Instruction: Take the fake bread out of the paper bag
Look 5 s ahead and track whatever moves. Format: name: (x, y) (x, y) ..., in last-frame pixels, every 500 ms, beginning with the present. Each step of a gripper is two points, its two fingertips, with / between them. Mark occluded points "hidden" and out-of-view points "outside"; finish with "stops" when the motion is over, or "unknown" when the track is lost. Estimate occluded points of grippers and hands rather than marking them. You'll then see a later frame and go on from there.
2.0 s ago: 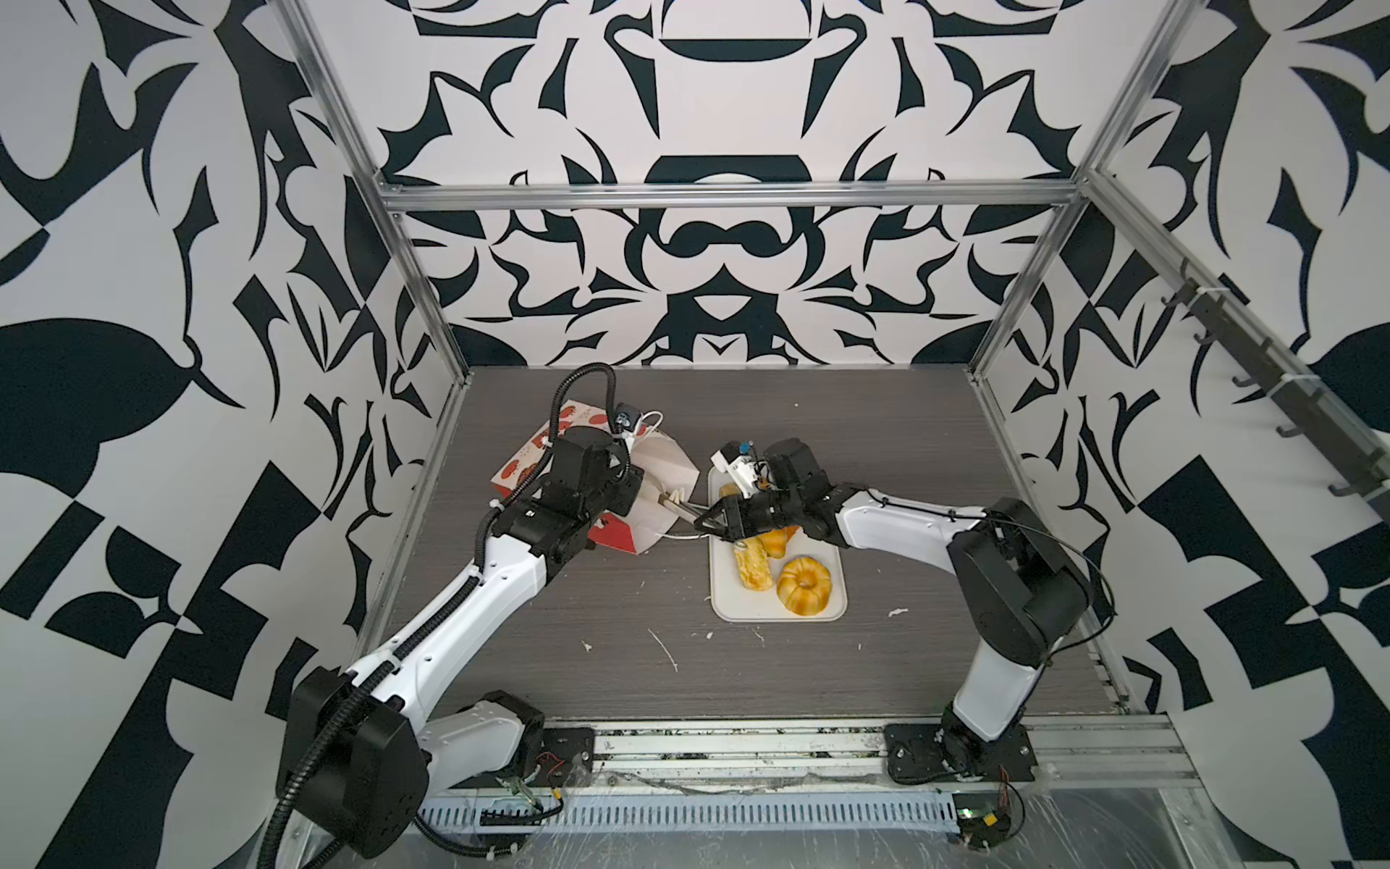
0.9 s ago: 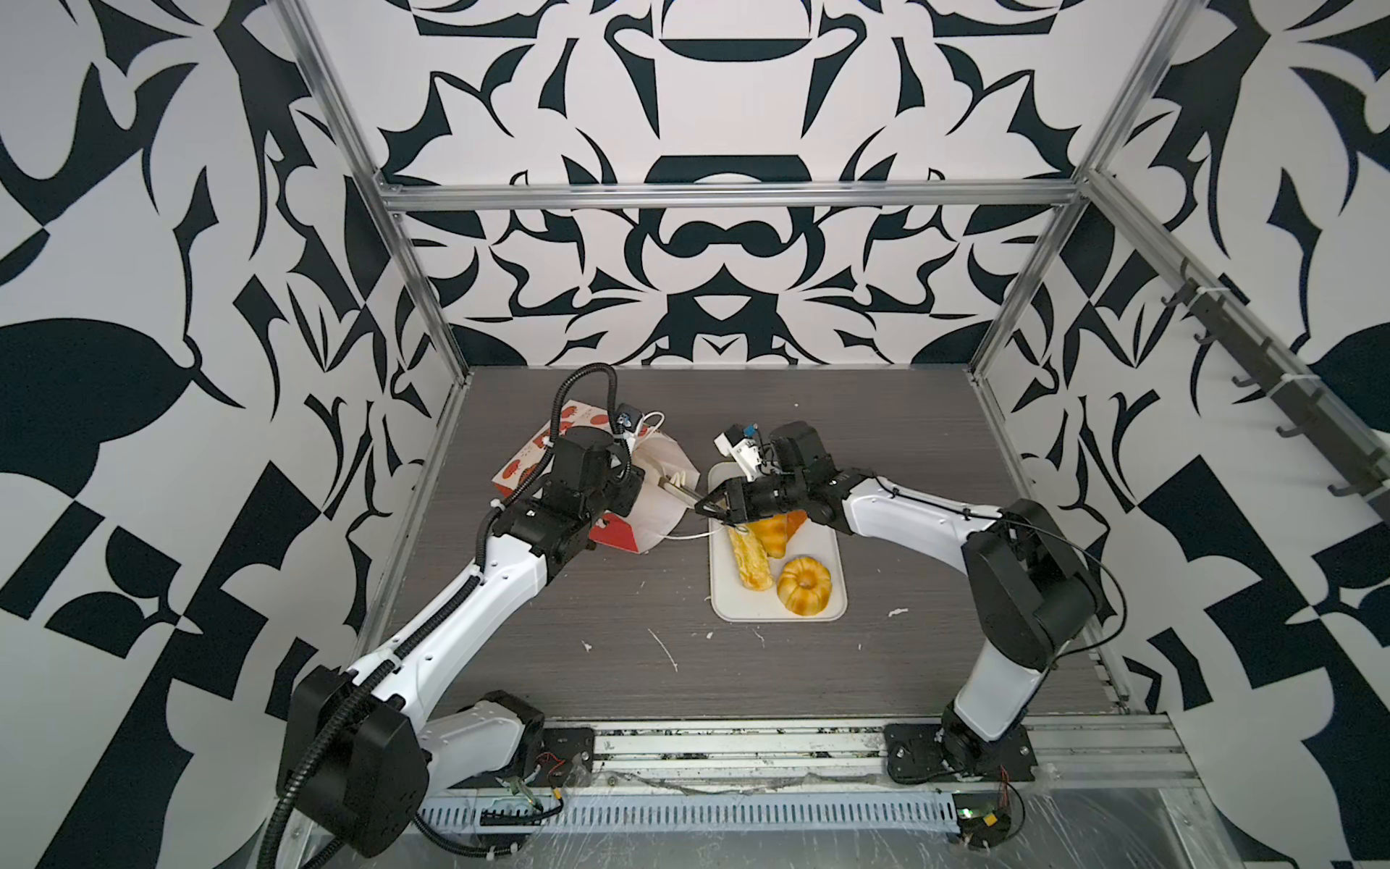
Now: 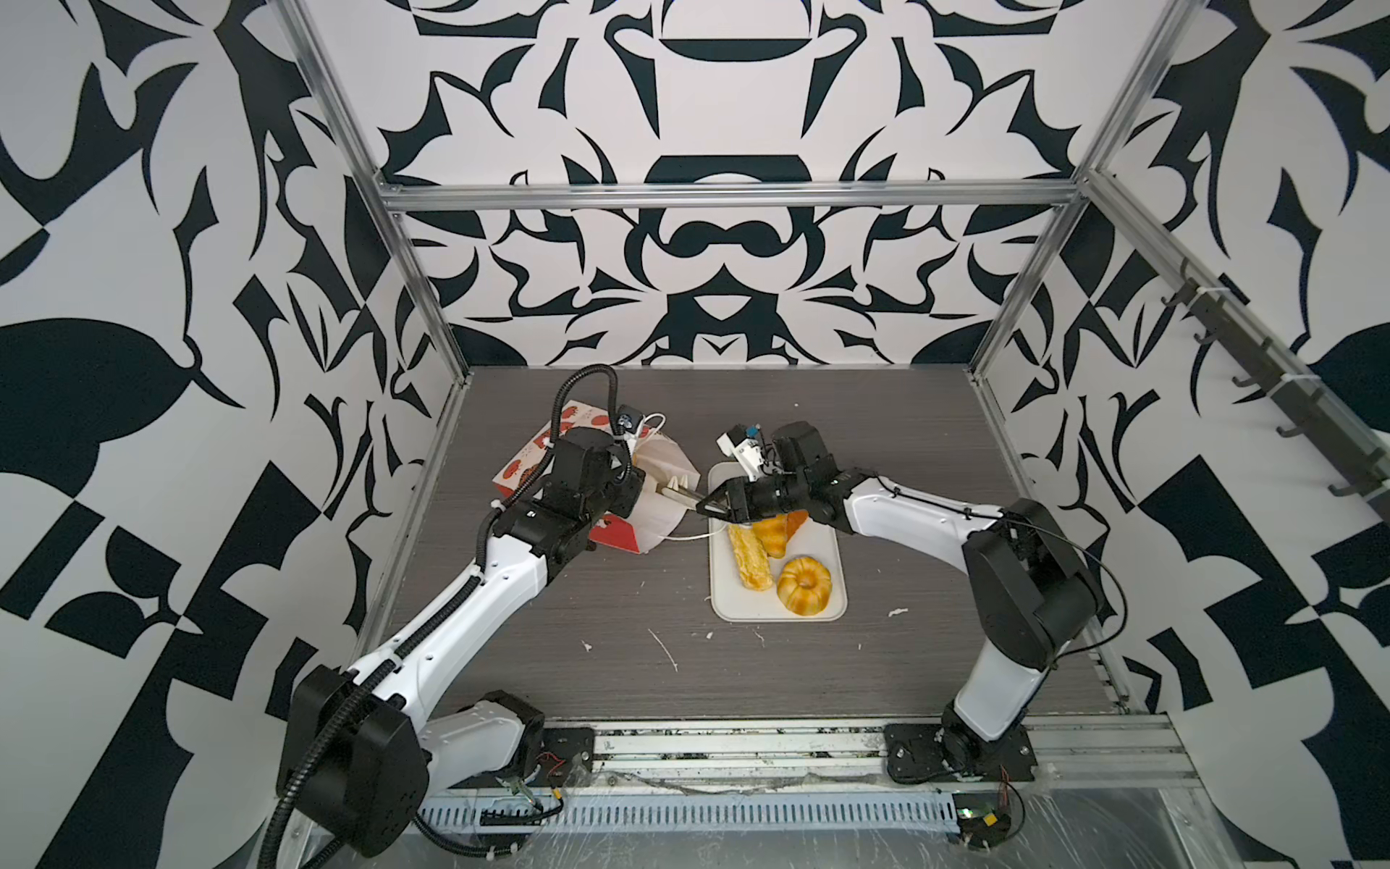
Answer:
large ring-shaped bread: hidden hidden hidden hidden hidden hidden hidden hidden (649, 470) (680, 466) (711, 462)
metal tongs with white tips: (684, 498) (686, 498) (686, 498) (680, 496) (673, 493) (667, 491) (671, 491) (687, 499) (711, 504) (744, 505) (777, 506)
robot's right gripper: (699, 508)/(708, 507) (702, 504)/(711, 503) (700, 508)/(710, 509) (695, 512)/(704, 513) (687, 509)/(696, 511) (682, 508)/(689, 510) (685, 504)/(692, 506) (698, 509)/(705, 510) (728, 517)/(735, 516) (760, 526)/(768, 524) (797, 534)/(806, 532)

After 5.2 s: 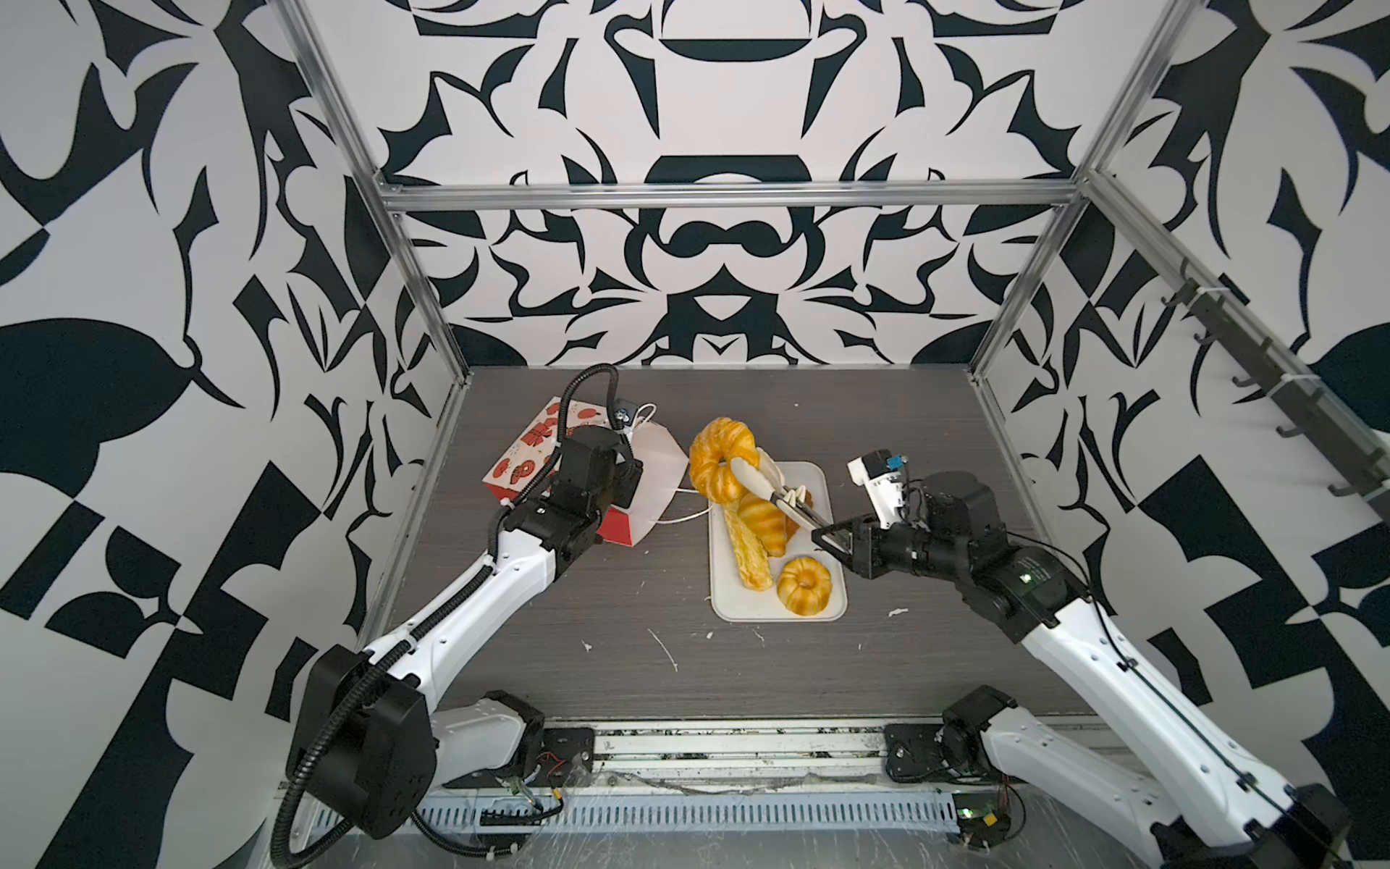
large ring-shaped bread: (723, 461) (779, 441) (810, 442) (827, 447) (819, 472) (811, 474) (808, 475) (806, 479) stops
metal tongs with white tips: (790, 506) (836, 503) (854, 507) (864, 517) (856, 533) (848, 533) (845, 532) (843, 534) stops
robot's right gripper: (814, 534)/(823, 531) (849, 537)/(860, 534) (864, 537)/(875, 539) (866, 534)/(870, 542) (855, 544)/(855, 555) (850, 539)/(847, 552) (847, 537)/(844, 550) (848, 540)/(845, 553) (846, 542)/(843, 556) (848, 550)/(846, 563) (849, 556)/(846, 573)

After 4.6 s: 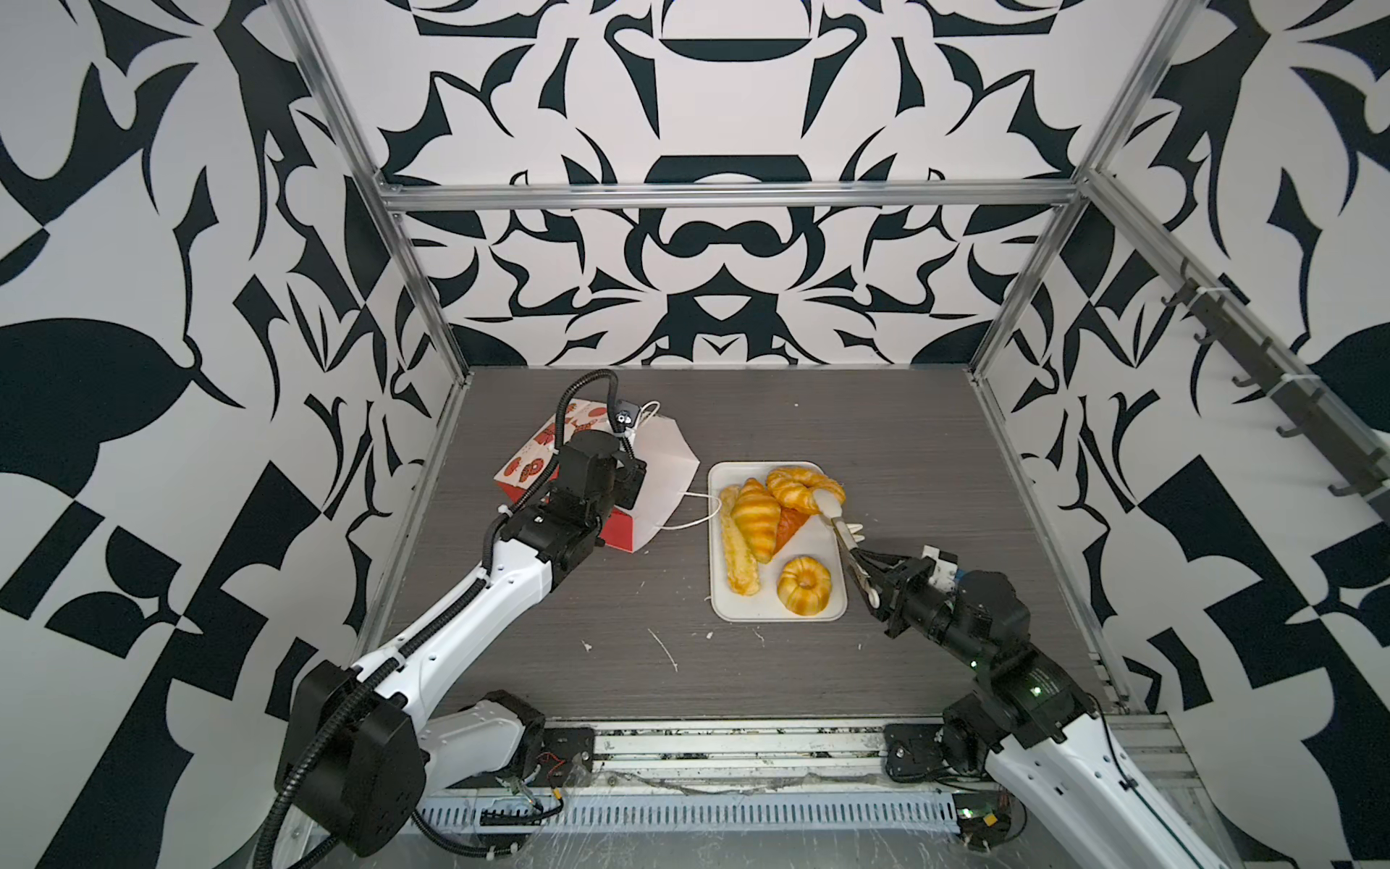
red and white paper bag: (597, 474) (597, 474) (597, 474) (597, 474) (597, 474) (597, 474) (600, 473) (600, 472) (600, 471) (617, 457) (634, 443)
metal tongs with white tips: (845, 543) (841, 544) (836, 545) (829, 544) (820, 538) (816, 512) (854, 489) (887, 523) (921, 556) stops
robot's left gripper: (623, 448)/(624, 448) (623, 448)/(624, 448) (624, 448)/(625, 448) (624, 448)/(625, 448) (624, 448)/(625, 448) (624, 448)/(625, 448) (624, 447)/(625, 447) (623, 446)/(624, 446) (621, 444)/(622, 444) (620, 443)/(621, 443) (619, 412)/(620, 413)
robot's right gripper: (850, 552)/(848, 566) (847, 556)/(844, 573) (839, 556)/(837, 575) (835, 558)/(833, 577) (827, 553)/(826, 571) (822, 529)/(823, 542) (873, 516)/(885, 521) (913, 560)/(929, 564) (910, 577)/(925, 583) (897, 585)/(930, 600) (904, 549)/(936, 565)

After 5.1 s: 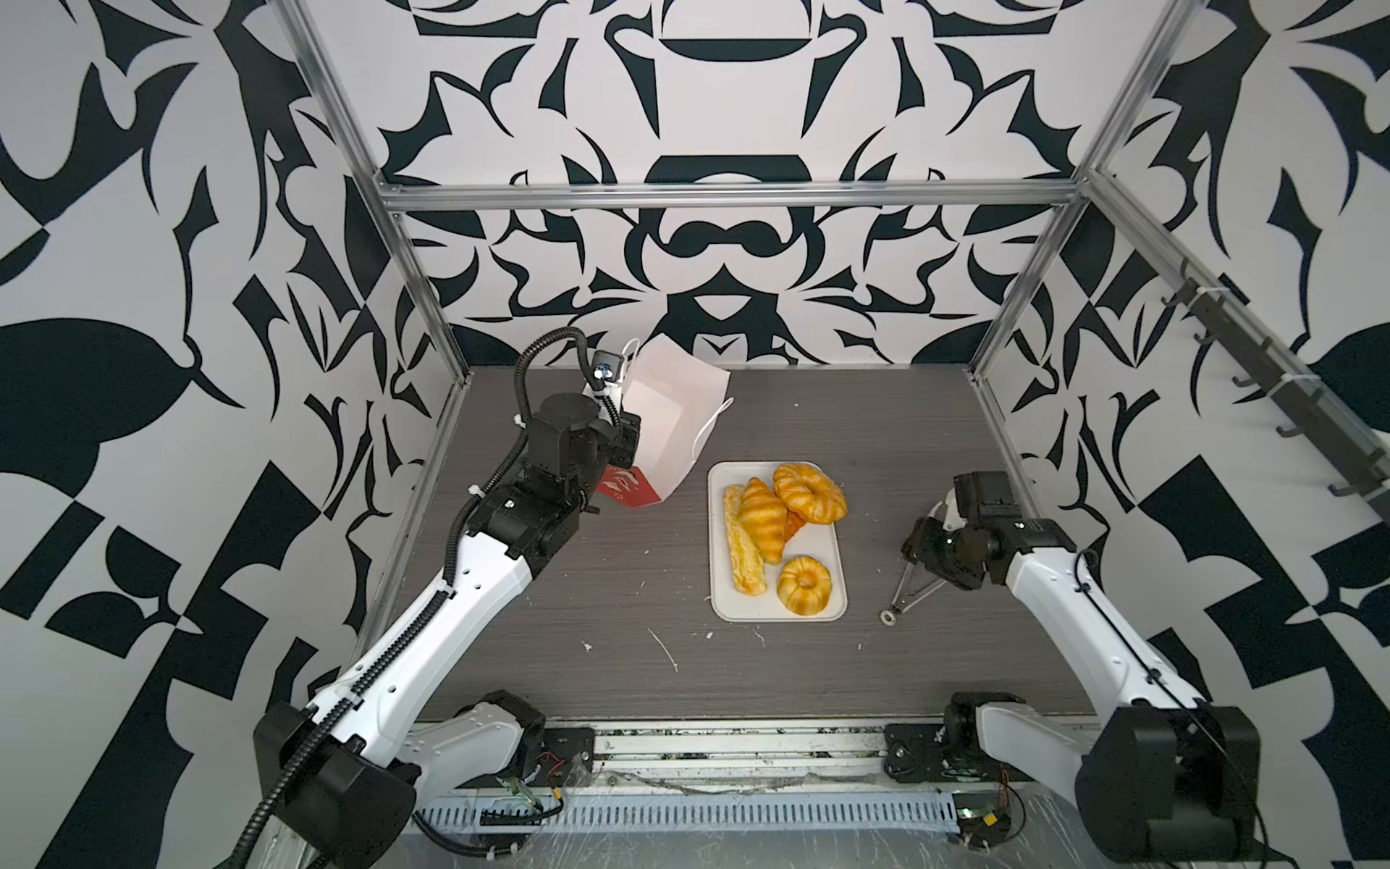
red and white paper bag: (645, 426) (658, 415) (665, 426) (630, 431) (612, 436) stops
robot's left gripper: (620, 397)/(621, 398) (630, 385)/(631, 385) (629, 395)/(630, 395) (587, 403)/(588, 403) (560, 425)/(588, 415) (517, 425)/(569, 407) (436, 473)/(502, 447) (468, 533)/(526, 512) (497, 506)/(552, 493) (492, 480)/(546, 469) (497, 499)/(549, 486)
robot's right gripper: (903, 549)/(935, 565) (894, 547)/(923, 563) (885, 547)/(913, 563) (882, 546)/(908, 563) (880, 546)/(906, 563) (878, 543)/(903, 560) (885, 524)/(908, 537) (896, 512)/(918, 521) (910, 502)/(934, 511) (927, 495)/(955, 502) (888, 491)/(945, 495)

